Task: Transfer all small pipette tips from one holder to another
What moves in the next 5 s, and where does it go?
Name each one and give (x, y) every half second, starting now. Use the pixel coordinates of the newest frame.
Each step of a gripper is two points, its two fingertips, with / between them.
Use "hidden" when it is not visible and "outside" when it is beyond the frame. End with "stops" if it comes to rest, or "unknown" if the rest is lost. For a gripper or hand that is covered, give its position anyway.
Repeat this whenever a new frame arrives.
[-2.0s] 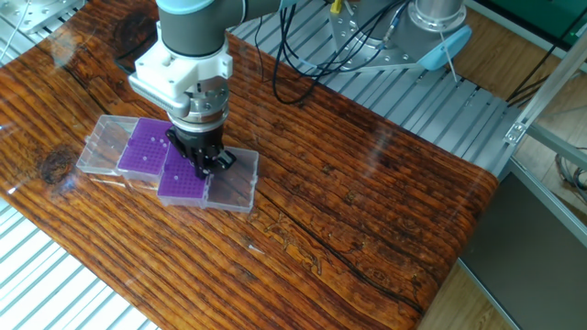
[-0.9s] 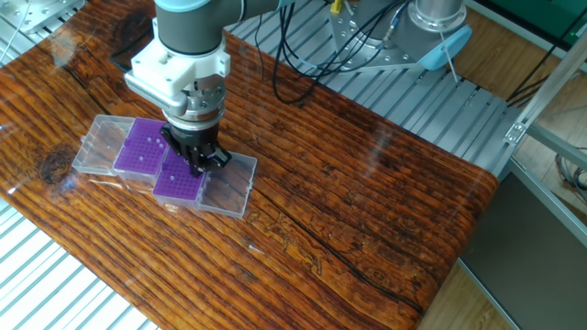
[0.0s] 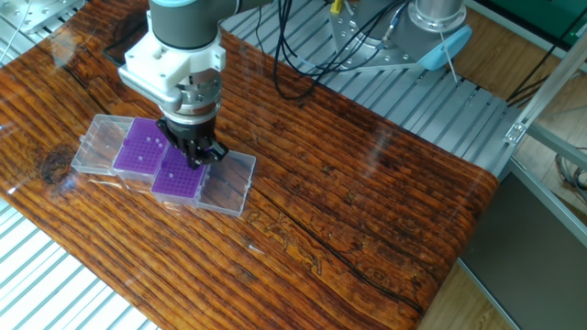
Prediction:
small clear pipette tip: (194, 169) (191, 164) (177, 159) (161, 153) (152, 151) (143, 151) (140, 152) (141, 150) (142, 148) (144, 148) (147, 147)
gripper: (195, 164)/(194, 163) (191, 159)/(191, 159) (180, 154)/(180, 154) (163, 148)/(162, 147) (151, 145)/(150, 145) (145, 148)/(144, 148) (143, 150)/(142, 149) (143, 147)/(143, 146) (144, 146)/(144, 145) (147, 146)/(147, 146) (149, 145)/(149, 145)

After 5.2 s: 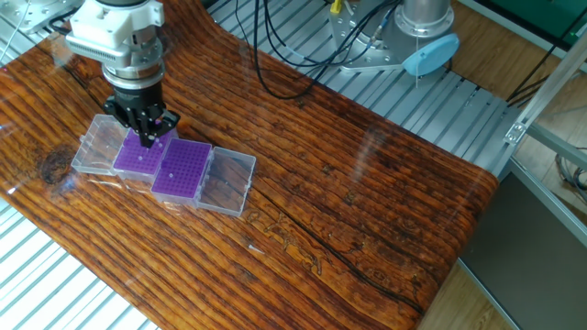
gripper: (150, 144)/(149, 143) (153, 141)/(152, 140) (155, 140)/(154, 140) (155, 142)/(155, 141) (155, 143)/(154, 143) (154, 145)/(154, 145) (151, 145)/(150, 145) (152, 145)/(149, 144) (154, 141)/(148, 140) (157, 141)/(149, 139) (166, 144)/(157, 142)

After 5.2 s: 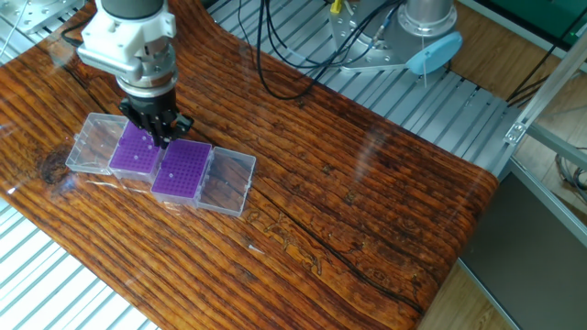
gripper: (168, 146)/(159, 143) (175, 153)/(165, 150) (177, 161)/(168, 157) (177, 167)/(166, 163) (171, 165)/(165, 163) (168, 163)/(162, 161) (168, 166)/(161, 162) (172, 170)/(162, 166) (173, 175)/(163, 171) stops

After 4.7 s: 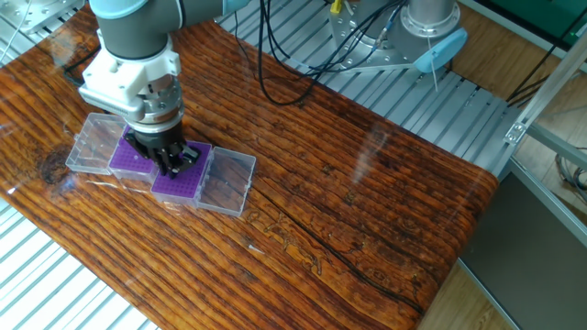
small clear pipette tip: (171, 175) (171, 175) (171, 175) (171, 175) (170, 175) (169, 176) (166, 177) (166, 176) (164, 172) (162, 168) (153, 160)
gripper: (176, 176)/(166, 172) (178, 175)/(168, 171) (179, 176)/(169, 173) (177, 178)/(168, 175) (173, 179)/(168, 177) (169, 178)/(168, 177) (167, 176)/(166, 176) (167, 173)/(166, 173) (167, 169)/(167, 169) (164, 165)/(163, 164) (157, 156)/(156, 156)

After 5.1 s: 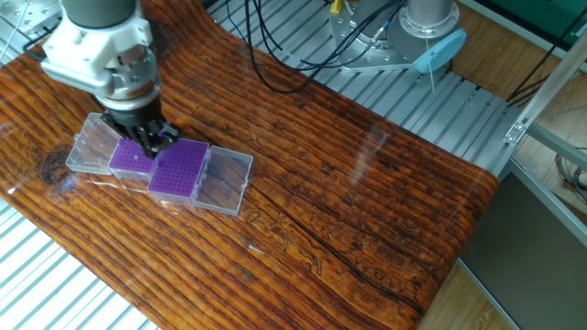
small clear pipette tip: (151, 158) (141, 151) (134, 150) (129, 148) (127, 146) (127, 147) (128, 150) (129, 152) stops
gripper: (154, 154)/(154, 153) (142, 147)/(141, 147) (135, 146)/(134, 146) (130, 145)/(129, 145) (129, 143)/(129, 143) (130, 145)/(129, 144) (131, 148)/(130, 148) (131, 150)/(131, 149) (132, 152)/(132, 152) (137, 155)/(132, 154) (141, 152)/(130, 151)

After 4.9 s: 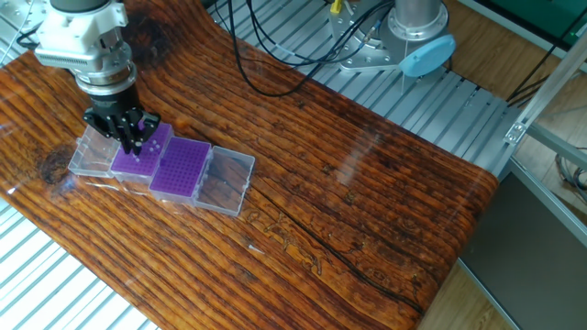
gripper: (141, 153)/(130, 152) (141, 152)/(129, 151) (141, 154)/(128, 152) (146, 165)/(134, 163) (160, 184)/(150, 181) (182, 205)/(172, 202) (215, 230)/(204, 228) (236, 244)/(224, 244) (249, 254)/(236, 255) (254, 257)/(241, 259) (256, 253)/(241, 255)

